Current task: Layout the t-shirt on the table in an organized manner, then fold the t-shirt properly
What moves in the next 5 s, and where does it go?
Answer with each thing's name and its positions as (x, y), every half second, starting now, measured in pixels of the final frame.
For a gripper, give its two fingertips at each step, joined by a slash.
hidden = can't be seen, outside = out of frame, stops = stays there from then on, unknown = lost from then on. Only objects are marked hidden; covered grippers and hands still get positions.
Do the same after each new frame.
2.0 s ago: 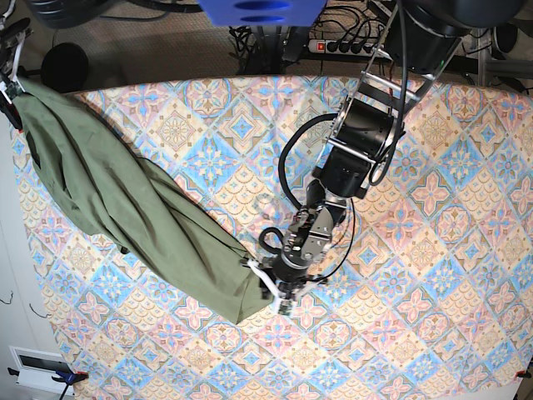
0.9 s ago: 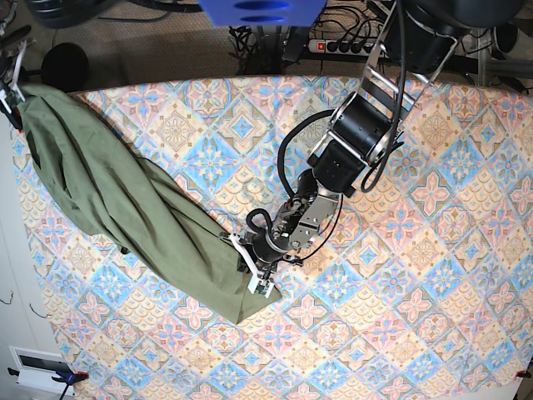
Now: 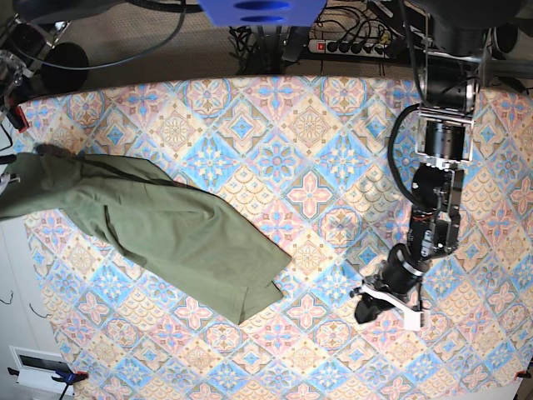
green t-shirt: (155, 226) (152, 222) (151, 221) (150, 221) (149, 222) (168, 260) (208, 311) (233, 347) (227, 368) (329, 318) (354, 292)
robot's left gripper: (341, 311)/(340, 311) (269, 273)/(249, 270) (292, 285)/(272, 285) (283, 262)/(263, 261) (266, 256)/(265, 256) (319, 360)/(318, 360) outside outside outside (431, 360)/(430, 360) (487, 232)/(486, 232)
robot's right gripper: outside outside outside outside outside outside (9, 338)/(8, 338) outside outside (14, 330)/(14, 330) (63, 244)/(62, 244)

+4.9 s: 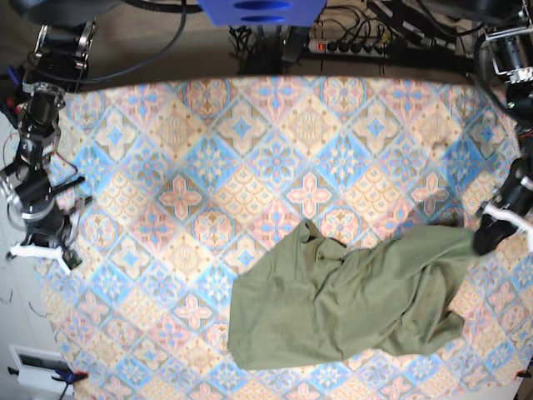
green t-shirt: (347, 297) (379, 272) (395, 248) (397, 247) (399, 245) (399, 245) (399, 245) (399, 245) (399, 245) (395, 243) (360, 230)
robot's left gripper: (465, 248)/(464, 248) (530, 182)/(529, 183) outside outside (531, 133)/(526, 135) (529, 136)/(523, 138) (529, 136)/(523, 138) (529, 136)/(523, 138) (529, 136)/(523, 138) (530, 145)/(524, 147) (503, 171)/(497, 173)
robot's right gripper: (56, 257)/(55, 257) (140, 229)/(133, 235) (185, 229)/(174, 238) (258, 224)/(243, 235) (286, 247)/(269, 252) (285, 250)/(269, 254) (280, 258)/(263, 262) (280, 238)/(264, 247) (287, 232)/(273, 238) (277, 243)/(276, 243) (176, 263)/(175, 263)

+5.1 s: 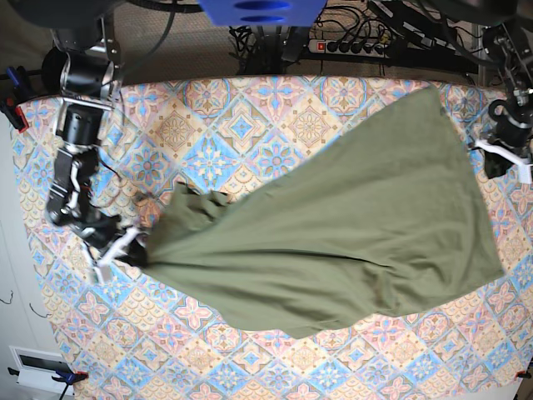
green t-shirt: (351, 227) (308, 223) (304, 223) (297, 223) (271, 248) (287, 310) (234, 365) (242, 385) (303, 280) (319, 272) (330, 260)
robot's left gripper: (493, 167)/(487, 169) (444, 143)/(430, 144) (417, 99)/(403, 102) (371, 107)/(367, 107) (419, 196)/(418, 196) (427, 337)/(426, 338) outside outside (438, 264)/(437, 264) (477, 192)/(476, 192) (495, 175)/(494, 175)
robot's right gripper: (154, 257)/(153, 257) (114, 213)/(114, 213) (105, 215)/(104, 215) (98, 214)/(97, 214) (89, 223)/(88, 223) (67, 322)/(66, 322) outside (28, 364)/(27, 364) (57, 256)/(57, 256) (133, 203)/(131, 204) (165, 201)/(153, 206)

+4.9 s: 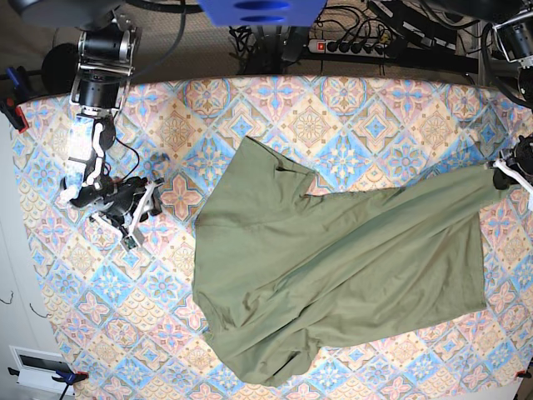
green t-shirt: (330, 261) (332, 259) (332, 259) (332, 259) (316, 247) (289, 227) (276, 213) (274, 208) (269, 212) (268, 232) (269, 241)
robot's left gripper: (494, 177)/(494, 177) (492, 170)/(491, 170) (489, 168)/(489, 168) (489, 170)/(489, 170) (473, 163)/(472, 163) (453, 146)/(452, 146) (454, 141)/(453, 141) (453, 131)/(452, 131) (444, 139)/(444, 139) (446, 162)/(446, 162) (449, 194)/(448, 194)
robot's right gripper: (158, 203)/(147, 209) (195, 204)/(182, 209) (210, 214)/(192, 219) (206, 213)/(203, 214) (166, 200)/(165, 200) (120, 164)/(119, 164) (107, 129)/(106, 129) (107, 120)/(106, 120) (93, 137)/(92, 138) (93, 154)/(92, 154) (106, 202)/(105, 202)

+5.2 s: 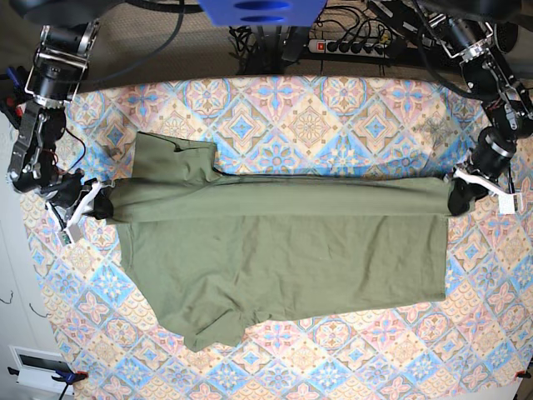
robot's left gripper: (448, 205)/(447, 205) (444, 210)/(444, 210) (440, 197)/(433, 202) (445, 194)/(430, 206) (443, 199)/(430, 210) (443, 197)/(430, 208) (443, 197)/(430, 208) (443, 197)/(429, 208) (447, 198)/(432, 207) (447, 195)/(432, 204) (447, 193)/(432, 203)
robot's right gripper: (111, 205)/(110, 206) (125, 214)/(123, 214) (122, 213)/(118, 214) (114, 178)/(100, 182) (137, 151)/(124, 156) (171, 144)/(159, 150) (162, 150)/(161, 150) (147, 229)/(146, 229) (157, 230)/(156, 230) (151, 235)/(149, 236) (140, 210)/(139, 210)

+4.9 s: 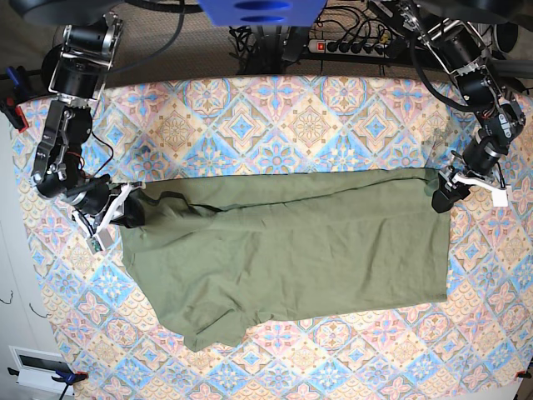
green t-shirt: (277, 248) (277, 248) (277, 248) (277, 248) (277, 248) (277, 248) (278, 248) (278, 248) (279, 248) (280, 231) (277, 206)
robot's left gripper: (447, 193)/(432, 203) (443, 190)/(427, 199) (443, 168)/(423, 171) (426, 159)/(407, 164) (420, 158)/(406, 168) (407, 173)/(400, 180) (402, 177)/(401, 178) (404, 177)/(404, 177) (404, 177)/(404, 177) (409, 163)/(409, 163) (418, 137)/(417, 137)
robot's right gripper: (142, 214)/(141, 215) (138, 204)/(125, 207) (131, 187)/(118, 190) (123, 178)/(111, 178) (123, 176)/(111, 175) (123, 175)/(111, 175) (128, 169)/(114, 169) (126, 182)/(108, 177) (127, 184)/(118, 181) (128, 168)/(127, 168) (109, 131)/(107, 131)

